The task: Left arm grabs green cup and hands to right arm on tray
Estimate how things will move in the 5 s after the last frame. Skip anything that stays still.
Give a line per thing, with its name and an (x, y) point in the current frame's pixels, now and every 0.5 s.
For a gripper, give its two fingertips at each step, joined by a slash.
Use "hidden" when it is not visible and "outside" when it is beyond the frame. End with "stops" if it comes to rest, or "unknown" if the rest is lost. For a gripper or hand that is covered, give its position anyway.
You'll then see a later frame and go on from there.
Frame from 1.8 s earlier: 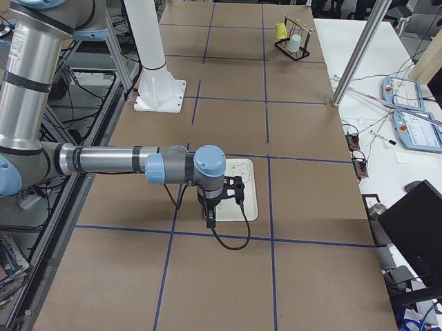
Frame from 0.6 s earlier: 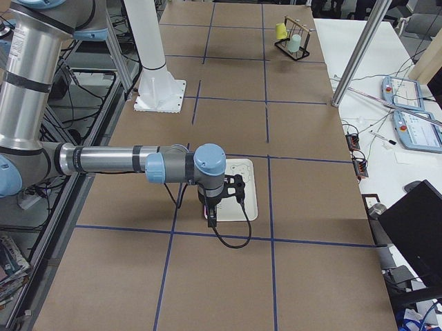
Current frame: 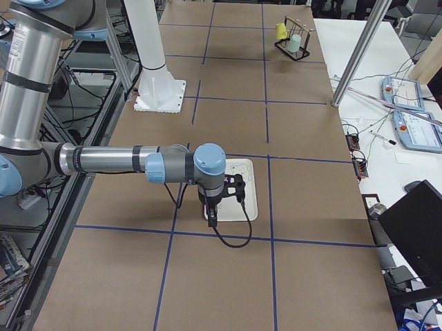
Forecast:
pale green cup: (294, 43) (294, 43) (294, 43) (294, 43) (294, 43) (294, 43) (294, 43) (293, 40) (292, 33) (290, 26) (285, 28)
robot's left gripper: (272, 5)/(267, 11) (282, 15)/(279, 20) (288, 28)/(287, 36) (292, 37)/(292, 46) (294, 42)/(294, 51) (297, 43)/(297, 53) (298, 44)/(298, 53) (298, 45)/(298, 52) (299, 39)/(299, 45) (298, 21)/(299, 27) (287, 29)/(288, 33)

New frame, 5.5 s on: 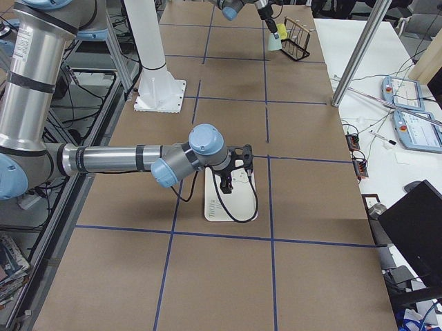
pale green cup: (274, 42) (261, 45) (247, 48) (238, 48) (233, 44) (229, 41) stops
robot's left gripper: (276, 44)/(278, 46) (263, 54)/(267, 51) (251, 55)/(255, 49) (237, 53)/(241, 45) (231, 49)/(237, 40) (230, 49)/(235, 39) (228, 49)/(234, 39) stops
robot's right gripper: (230, 165)/(230, 187) (236, 123)/(236, 144) (234, 87)/(234, 108) (228, 59)/(229, 79) (221, 40)/(221, 59) (221, 32)/(222, 51) (225, 29)/(225, 48) (227, 27)/(227, 46) (228, 29)/(228, 45) stops

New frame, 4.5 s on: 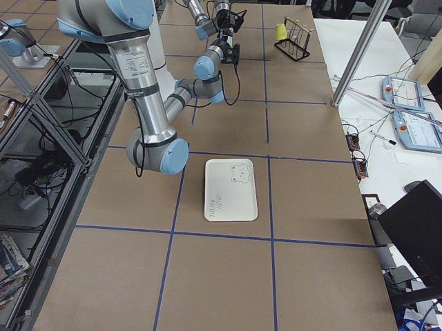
pale green cup: (227, 39) (227, 39) (227, 39) (227, 39) (230, 45) (239, 63) (246, 89) (252, 118) (250, 141) (244, 159) (239, 173)
robot's left gripper: (226, 50)/(231, 41) (226, 51)/(231, 42) (226, 51)/(231, 42) (226, 53)/(234, 40) (242, 53)/(250, 40) (257, 57)/(263, 52) (264, 47)/(267, 50) (263, 28)/(261, 35) (251, 10)/(248, 16) (237, 2)/(235, 7) outside/(231, 4)
robot's right gripper: (228, 32)/(228, 42) (228, 32)/(228, 42) (228, 35)/(228, 40) (228, 38)/(228, 39) (229, 40)/(229, 40) (238, 55)/(238, 56) (251, 88)/(251, 89) (251, 115)/(251, 116) (247, 142)/(247, 143) (240, 161)/(240, 161) (240, 169)/(240, 170)

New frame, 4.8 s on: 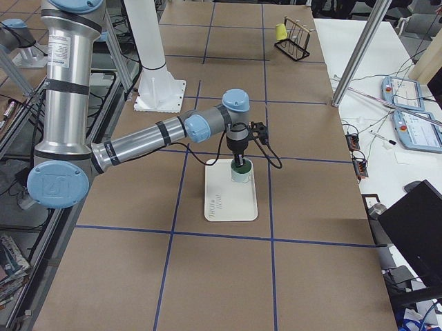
pale green cup: (241, 170) (237, 176) (233, 181) (231, 185) (231, 185) (231, 186) hidden hidden hidden hidden hidden
robot's right gripper: (238, 166)/(238, 167) (242, 175)/(242, 176) (235, 176)/(235, 176) (230, 181)/(230, 181) (229, 179)/(230, 183) (229, 166)/(232, 182) (230, 174)/(235, 193) (222, 198)/(228, 219) (216, 202)/(219, 225) stops

